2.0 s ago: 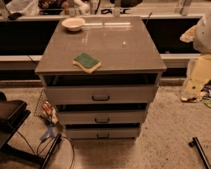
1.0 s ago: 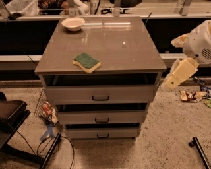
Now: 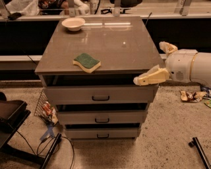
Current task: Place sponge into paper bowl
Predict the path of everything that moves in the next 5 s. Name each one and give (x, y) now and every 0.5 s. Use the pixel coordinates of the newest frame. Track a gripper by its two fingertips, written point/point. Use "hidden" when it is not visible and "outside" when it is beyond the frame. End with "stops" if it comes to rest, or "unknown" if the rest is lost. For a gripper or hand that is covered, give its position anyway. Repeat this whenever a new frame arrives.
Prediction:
green and yellow sponge: (87, 63) (87, 63) (87, 63) (87, 63) (87, 63) (86, 63) (86, 62) (84, 63) (83, 63) (82, 50) (82, 41)
robot gripper: (135, 81)/(161, 44) (130, 76)/(158, 40) (118, 77)/(143, 41) (105, 77)/(129, 44) (92, 77)/(115, 47) (83, 76)/(103, 51) (81, 72)/(93, 58) (82, 71)/(91, 59) (81, 71)/(90, 59) (82, 59)/(90, 46) (83, 49)/(90, 37)

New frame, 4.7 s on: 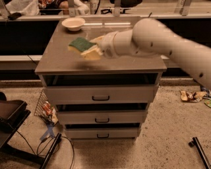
green and yellow sponge: (82, 46) (82, 39) (81, 36) (79, 36) (77, 36) (77, 29) (77, 22) (77, 17) (76, 17) (74, 15) (73, 15)
robot gripper: (82, 55)/(90, 41) (83, 46)/(89, 35) (82, 42)/(88, 32) (80, 41)/(85, 31) (78, 39)/(83, 30) (77, 33)/(82, 24) (76, 27)/(81, 18) (76, 23)/(80, 15) (75, 22)/(79, 14) (72, 20)/(77, 13) (71, 20)/(76, 13)

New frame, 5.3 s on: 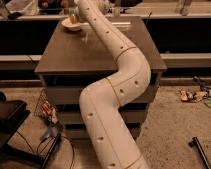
green and yellow sponge: (74, 16) (75, 17) (75, 17) (74, 18) (73, 19) (72, 17) (70, 13) (71, 11) (73, 13) (74, 16) (75, 19)
robot gripper: (71, 21)/(77, 14) (72, 22)/(78, 15) (72, 22)/(78, 15) (71, 23)/(78, 16) (70, 24)/(76, 17) (69, 22)/(76, 16) (68, 17)/(75, 12) (68, 16)/(75, 10) (70, 18)/(77, 12) (71, 20)/(78, 15) (71, 22)/(78, 17)

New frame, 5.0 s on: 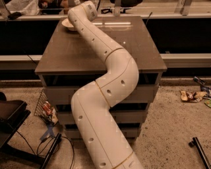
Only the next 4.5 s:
green and yellow sponge: (75, 19) (74, 20) (74, 21) (74, 22) (67, 24) stops
white paper bowl: (74, 24) (74, 24) (74, 24) (74, 24) (64, 26) stops
robot gripper: (71, 22)/(78, 17) (70, 24)/(78, 19) (70, 24)/(78, 19) (69, 25)/(78, 20) (59, 28)/(85, 18) (58, 26)/(85, 16) (56, 20)/(84, 11) (58, 9)/(86, 3) outside outside

